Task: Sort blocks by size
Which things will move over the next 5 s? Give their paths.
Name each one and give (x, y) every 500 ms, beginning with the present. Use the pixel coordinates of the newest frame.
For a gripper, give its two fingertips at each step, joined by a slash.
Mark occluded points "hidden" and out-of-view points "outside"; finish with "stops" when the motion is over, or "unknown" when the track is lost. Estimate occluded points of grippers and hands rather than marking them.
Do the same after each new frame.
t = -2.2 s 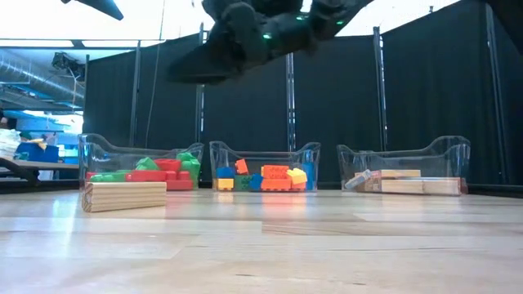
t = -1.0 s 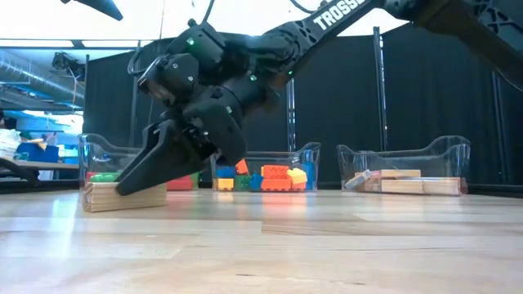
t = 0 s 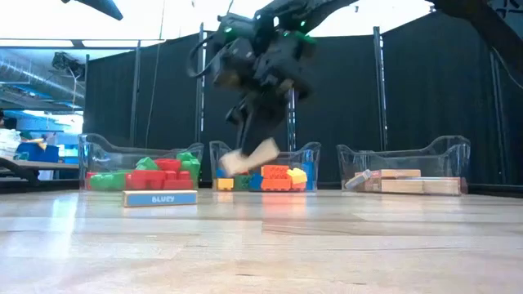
plain wooden block: (250, 157) (315, 132) (370, 151) (392, 171) stops
wooden block with blue Bluey label: (160, 198) (160, 198) (160, 198) (160, 198) (160, 198) (160, 198) (160, 198) (160, 198) (166, 196) (254, 112) (354, 113)
robot's right gripper: (234, 157)/(231, 159) (291, 108)/(291, 110) (369, 139)/(372, 138) (332, 104)/(342, 111) (254, 80)/(255, 91) (173, 100)/(178, 110) (161, 127)/(158, 128) (144, 203)/(147, 197) (148, 218)/(152, 216) (221, 96)/(222, 99) (347, 120)/(348, 120)

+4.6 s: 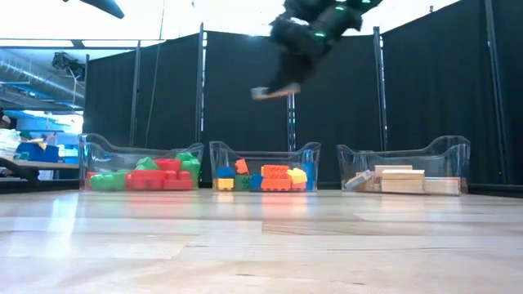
wooden block with blue Bluey label: (275, 91) (374, 118) (404, 165) (413, 169) stops
robot's left gripper: (124, 19)/(124, 19) (124, 17)/(124, 17) (124, 16)/(124, 16) outside outside (128, 24)/(128, 23) (137, 70)/(137, 69) (137, 76)/(137, 76) stops
robot's right gripper: (251, 94)/(251, 97) (357, 121)/(359, 121) (382, 139)/(390, 141) (412, 20)/(412, 51) outside outside (428, 35)/(400, 71) (419, 53)/(398, 84) stops

